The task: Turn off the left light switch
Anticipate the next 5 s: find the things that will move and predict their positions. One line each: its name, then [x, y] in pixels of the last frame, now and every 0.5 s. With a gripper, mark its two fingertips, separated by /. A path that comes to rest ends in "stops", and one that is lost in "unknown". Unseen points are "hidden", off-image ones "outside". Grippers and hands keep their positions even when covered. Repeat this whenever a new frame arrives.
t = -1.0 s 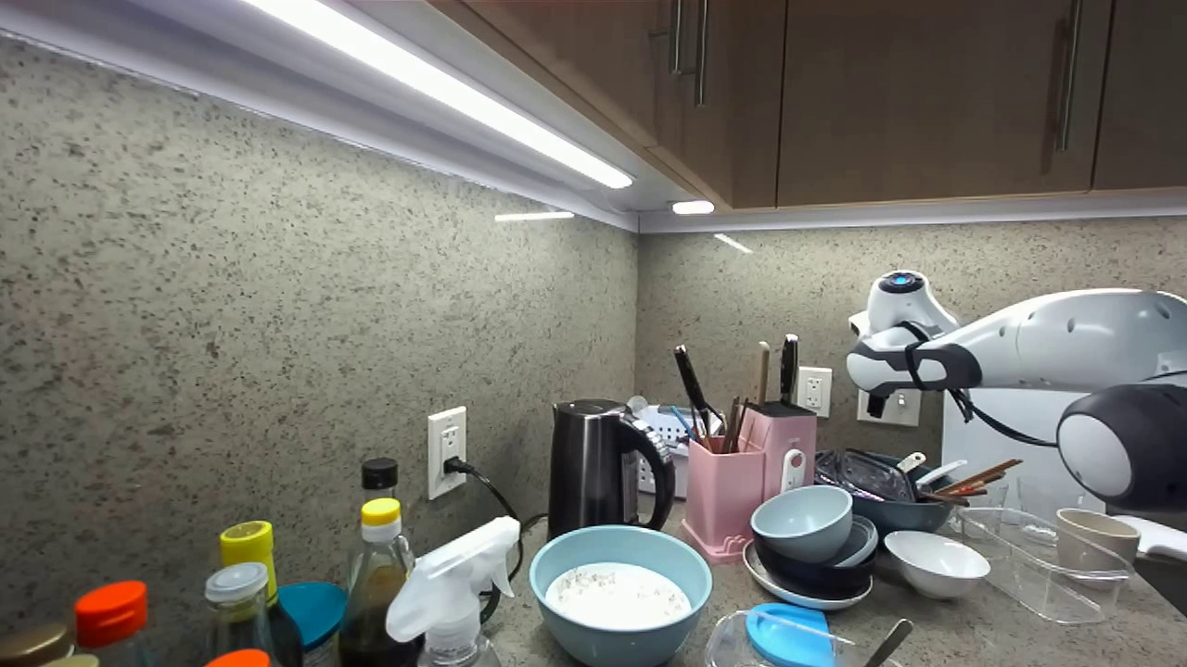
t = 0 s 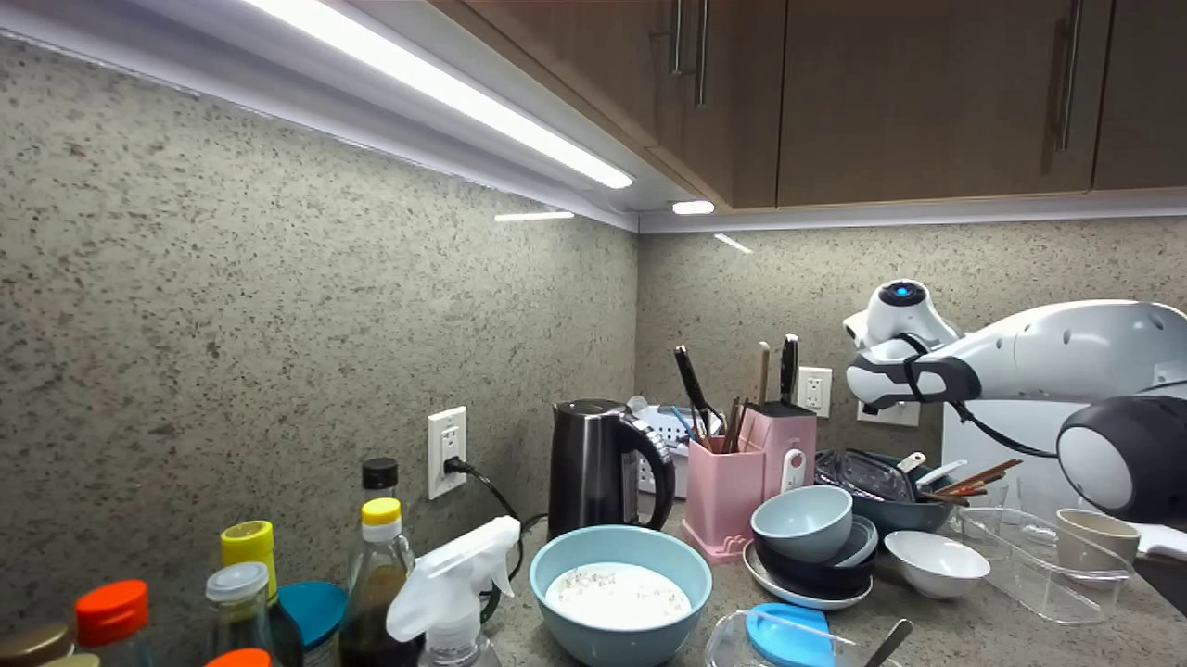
gripper: [877, 378]/[869, 411] [879, 382]/[874, 416] [894, 406]/[890, 439] [891, 392]/[886, 426] [886, 384]/[879, 416] [883, 385]/[876, 417] [882, 388]/[874, 419] [877, 376]/[869, 408] stops

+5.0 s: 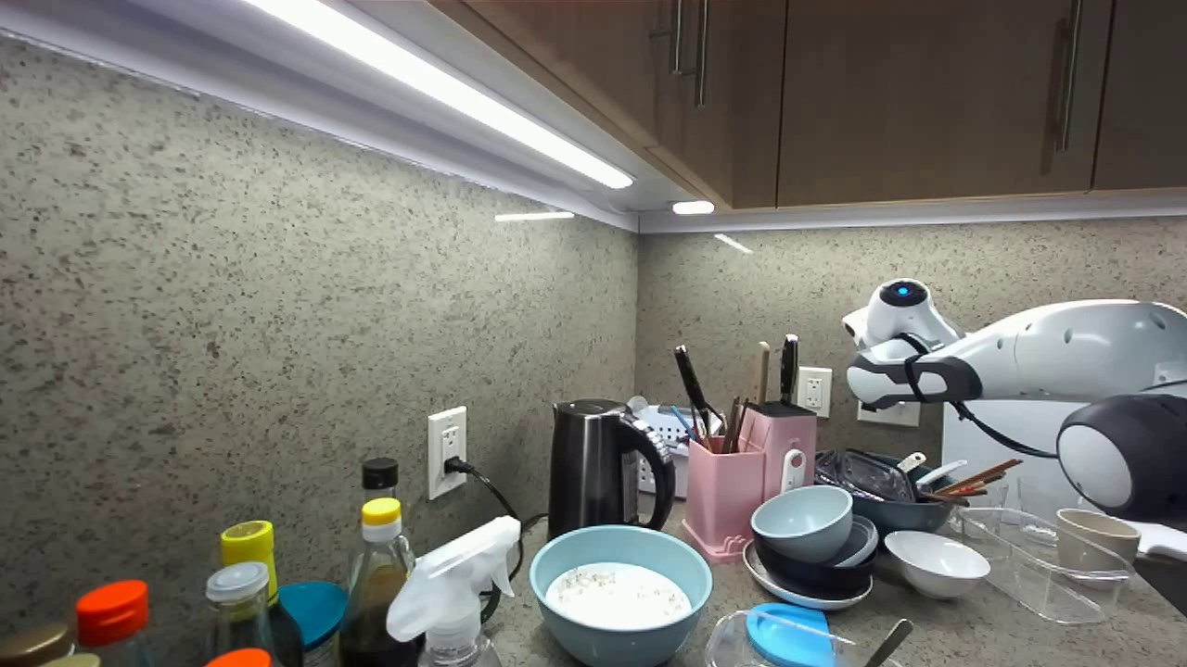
gripper: [875, 374]/[868, 407] [891, 406]/[885, 437] [893, 406]/[885, 435] [880, 375]/[870, 405] [877, 386]/[868, 417] [880, 386]/[872, 419] [880, 388]/[872, 421] [883, 402]/[878, 435] [882, 403]/[876, 436] [882, 395]/[875, 428] [872, 384]/[863, 416]

